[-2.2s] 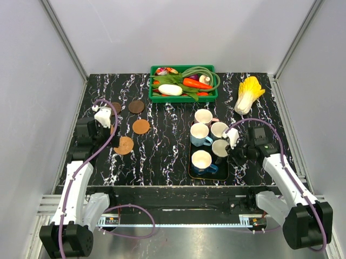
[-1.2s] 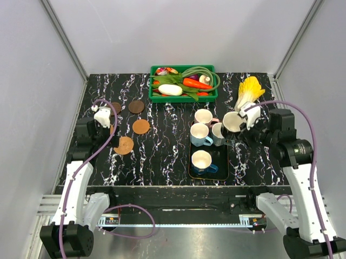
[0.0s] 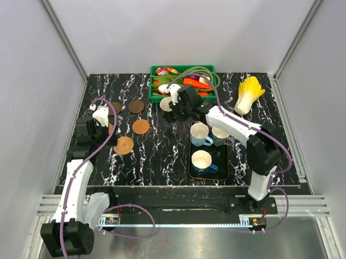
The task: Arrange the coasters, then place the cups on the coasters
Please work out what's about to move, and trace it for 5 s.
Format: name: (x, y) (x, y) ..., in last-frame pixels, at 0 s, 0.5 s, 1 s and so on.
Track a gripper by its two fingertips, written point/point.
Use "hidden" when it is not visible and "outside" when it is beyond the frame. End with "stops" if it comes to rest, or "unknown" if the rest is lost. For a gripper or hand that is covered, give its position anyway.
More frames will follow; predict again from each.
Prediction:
black mug: (168, 110) (171, 112) (173, 114) (174, 115) (174, 115) hidden hidden (174, 115) stops
robot's left gripper: (96, 132)/(116, 135) (96, 132)/(116, 135) (96, 132)/(115, 135) (95, 133)/(115, 136) (95, 133)/(115, 136) (95, 133)/(115, 135) (105, 134)/(123, 138) (138, 122)/(153, 133) (158, 121)/(171, 132) (164, 121)/(175, 130) (169, 123)/(173, 125)
robot's right gripper: (176, 116)/(178, 115) (177, 118)/(179, 116) (178, 120)/(180, 119) (172, 125)/(183, 118) (171, 133)/(181, 125) (161, 132)/(171, 123) (169, 135)/(178, 122) (206, 125)/(218, 113) (218, 121)/(232, 113) stops

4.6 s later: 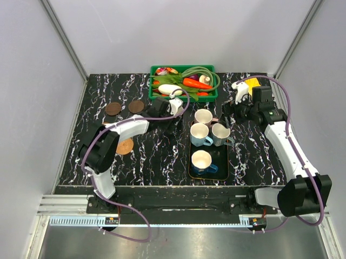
black mug: (175, 114) (176, 114) (171, 109) (141, 100) (117, 97) (111, 100) stops
robot's left gripper: (165, 121)/(175, 128) (170, 123)/(172, 124) (168, 123)/(170, 124) (136, 105)/(139, 105) (116, 110)/(119, 110) (112, 109)/(114, 108) stops

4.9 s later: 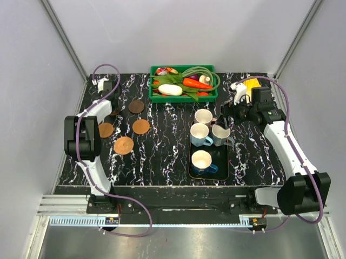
grey-green mug: (221, 134) (221, 134) (221, 134) (221, 134) (221, 134) (221, 134) (221, 134) (222, 134) (226, 133) (232, 122) (227, 112)
robot's left gripper: (111, 108)/(114, 107) (112, 109)/(114, 108) (111, 110)/(115, 108) (108, 112)/(120, 106) (102, 105)/(119, 99) (104, 126)/(122, 126) (98, 127)/(116, 128) (97, 132)/(115, 133) stops
robot's right gripper: (216, 122)/(230, 115) (216, 122)/(230, 115) (216, 122)/(230, 115) (216, 122)/(230, 115) (223, 132)/(235, 122) (226, 145)/(234, 136) (228, 144)/(230, 142) (230, 146)/(231, 144) (235, 142)/(236, 140) (239, 137)/(241, 135) (241, 118)/(243, 116)

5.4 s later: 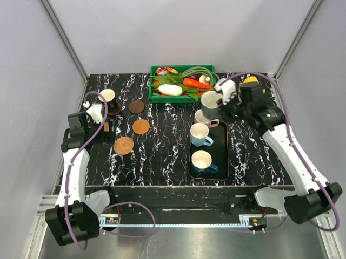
grey-green mug: (211, 105) (189, 101) (170, 95) (154, 91) (147, 93) (139, 96) (136, 99) stops
robot's right gripper: (219, 114)/(221, 112) (189, 106)/(191, 104) (173, 102)/(175, 100) (159, 96)/(161, 94) (154, 100)/(156, 99) (146, 103)/(148, 101) (143, 106)/(145, 104) (141, 103)/(143, 102) (142, 105)/(143, 104) (141, 105)/(143, 104) (139, 103)/(142, 101)

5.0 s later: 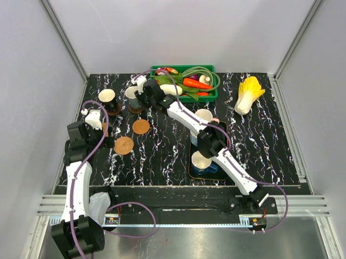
robot's right gripper: (139, 103)/(142, 101) (138, 104)/(141, 101) (139, 104)/(142, 101) (140, 105)/(142, 103) (140, 105)/(142, 103) (138, 106)/(143, 103) (135, 107)/(146, 95) (141, 106)/(152, 93) (181, 110)/(192, 97) (202, 134)/(213, 121) (204, 139)/(213, 126)

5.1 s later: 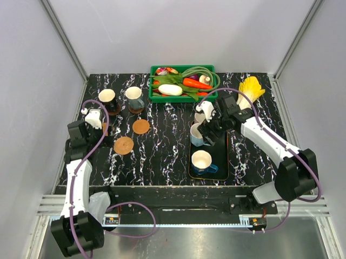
light blue mug: (200, 135) (200, 135) (200, 135) (200, 135) (200, 135) (199, 131) (195, 125) (183, 123) (176, 124) (162, 123) (150, 122)
robot's left gripper: (94, 135)/(113, 136) (94, 136)/(113, 137) (94, 136)/(113, 137) (94, 136)/(113, 137) (94, 136)/(113, 137) (94, 136)/(113, 137) (94, 136)/(113, 137) (94, 136)/(113, 137) (93, 136)/(112, 137) (90, 137)/(109, 136) (86, 138)/(106, 136)
robot's right gripper: (205, 142)/(214, 128) (205, 145)/(212, 134) (205, 147)/(210, 139) (207, 145)/(209, 142) (208, 145)/(209, 143) (208, 141)/(209, 139) (204, 135)/(206, 133) (193, 130)/(194, 128) (188, 133)/(190, 131) (176, 129)/(177, 126) (159, 133)/(161, 130)

